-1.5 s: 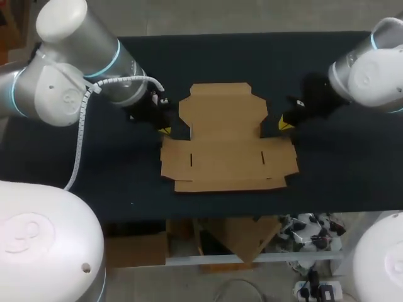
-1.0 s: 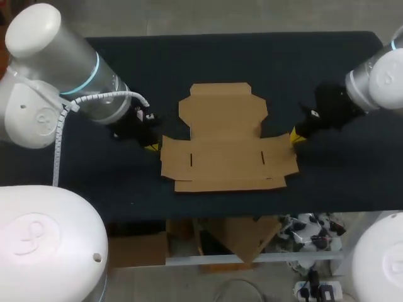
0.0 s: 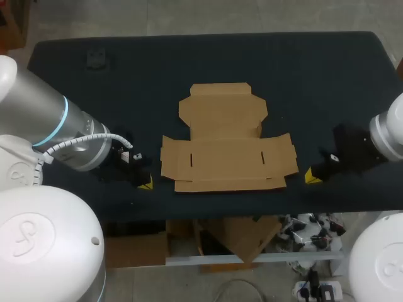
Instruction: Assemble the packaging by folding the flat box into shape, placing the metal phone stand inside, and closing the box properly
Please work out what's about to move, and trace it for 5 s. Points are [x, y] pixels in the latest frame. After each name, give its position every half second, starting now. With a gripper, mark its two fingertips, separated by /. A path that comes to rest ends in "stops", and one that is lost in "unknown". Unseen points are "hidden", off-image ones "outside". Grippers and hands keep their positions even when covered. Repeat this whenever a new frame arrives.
left gripper: [152, 183]/[152, 187] [154, 186]/[154, 190] [156, 188]/[156, 193] [159, 188]/[159, 193] [160, 189]/[159, 195] [163, 190]/[162, 196] [169, 191]/[169, 197] [173, 191]/[172, 196] [174, 189]/[173, 195] [176, 189]/[176, 194] [178, 188]/[177, 193]
right gripper: [305, 177]/[306, 182] [300, 180]/[301, 186] [295, 183]/[296, 189] [289, 185]/[290, 190] [287, 186]/[288, 192] [286, 186]/[286, 192] [285, 186]/[285, 191] [284, 186]/[285, 191] [283, 184]/[283, 189] [282, 182]/[282, 187] [281, 180]/[281, 185]

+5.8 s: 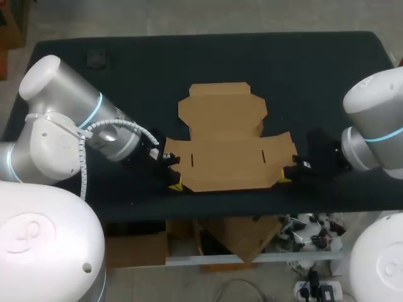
left gripper: [182, 185]/[181, 190] [186, 184]/[185, 189] [189, 184]/[188, 189] [191, 184]/[191, 189] [194, 186]/[193, 191] [195, 187]/[194, 192] [197, 189]/[196, 194] [199, 191]/[197, 195] [201, 192]/[199, 196] [203, 193]/[201, 197] [205, 193]/[203, 197]
right gripper: [280, 176]/[279, 181] [276, 174]/[276, 179] [272, 172]/[273, 177] [267, 172]/[268, 177] [264, 174]/[265, 179] [263, 176]/[264, 181] stops

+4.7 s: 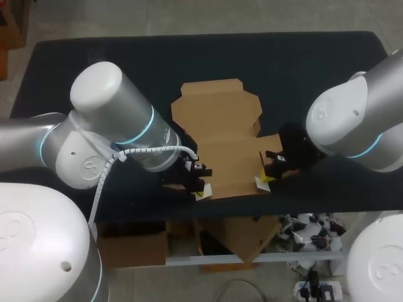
left gripper: [203, 193]/[201, 197] [205, 193]/[203, 197] [206, 193]/[204, 197] [206, 193]/[204, 197] [205, 188]/[203, 192] [196, 172]/[194, 176] [189, 157]/[181, 162] [183, 143]/[167, 149] [177, 128]/[153, 136] [169, 118]/[144, 127] [164, 112]/[140, 121]
right gripper: [260, 176]/[261, 181] [262, 177]/[263, 182] [260, 180]/[261, 185] [257, 183]/[259, 188] [258, 178]/[260, 182] [271, 166]/[273, 171] [280, 151]/[285, 157] [286, 136]/[296, 142] [293, 120]/[308, 128] [291, 108]/[307, 118] [287, 100]/[303, 113]

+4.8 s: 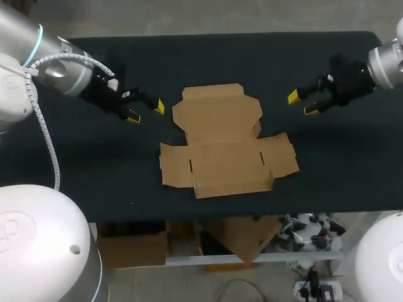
flat brown cardboard box: [225, 143] [225, 143] [225, 143] [225, 143] [225, 143] [225, 143] [226, 142] [226, 142] [226, 141] [227, 137] [230, 131]
left gripper: [164, 112]/[139, 121] [165, 111]/[142, 121] [166, 105]/[144, 115] [165, 100]/[145, 111] [162, 100]/[143, 111] [159, 101]/[140, 112] [156, 102]/[137, 112] [154, 103]/[136, 113] [152, 103]/[134, 114] [153, 100]/[136, 111] [154, 97]/[139, 109]
right gripper: [288, 101]/[305, 113] [285, 98]/[300, 112] [274, 98]/[286, 110] [266, 99]/[273, 108] [263, 104]/[269, 111] [259, 105]/[265, 113] [257, 104]/[262, 111] [255, 103]/[258, 108] [253, 101]/[255, 105] [255, 96]/[256, 99] [260, 90]/[261, 93]

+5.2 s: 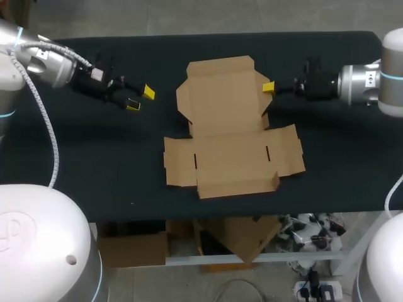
flat brown cardboard box: [231, 130] [230, 125] [230, 113] [226, 104] [223, 98] [220, 91] [218, 87] [216, 85] [215, 85] [215, 84] [218, 81]
left gripper: [154, 97]/[139, 108] [155, 94]/[140, 103] [163, 86]/[150, 93] [171, 77]/[159, 82] [179, 70]/[168, 76] [186, 66]/[175, 71] [192, 63]/[182, 69] [197, 62]/[187, 67] [198, 61]/[191, 65] [198, 60]/[196, 62] [200, 57]/[198, 59]
right gripper: [263, 88]/[263, 91] [262, 82]/[263, 85] [267, 73]/[267, 75] [264, 63]/[264, 65] [262, 58]/[262, 61] [259, 52]/[259, 55] [256, 48]/[256, 50] [254, 46]/[254, 48] [253, 45]/[253, 47] [255, 44]/[255, 47] [266, 43]/[264, 48]

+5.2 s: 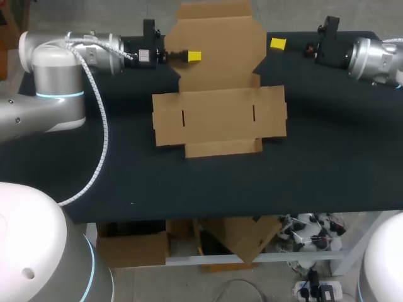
flat brown cardboard box: [219, 79] [223, 72] [227, 68] [227, 67] [227, 67] [229, 69] [232, 71] [235, 74] [235, 80] [233, 83] [232, 84]
left gripper: [201, 56]/[199, 58] [206, 49]/[204, 51] [210, 45]/[208, 47] [210, 44]/[208, 47] [210, 44]/[208, 47] [212, 46]/[210, 48] [216, 48]/[214, 51] [218, 51]/[216, 54] [218, 59]/[216, 62] [216, 62]/[214, 64] [216, 65]/[214, 67]
right gripper: [271, 43]/[268, 48] [293, 53]/[292, 57] [297, 70]/[297, 74] [298, 81]/[298, 84] [297, 82]/[297, 87] [303, 96]/[303, 100] [309, 110]/[308, 115] [312, 119]/[311, 125] [307, 127]/[306, 132] [300, 130]/[299, 136] [288, 133]/[288, 139]

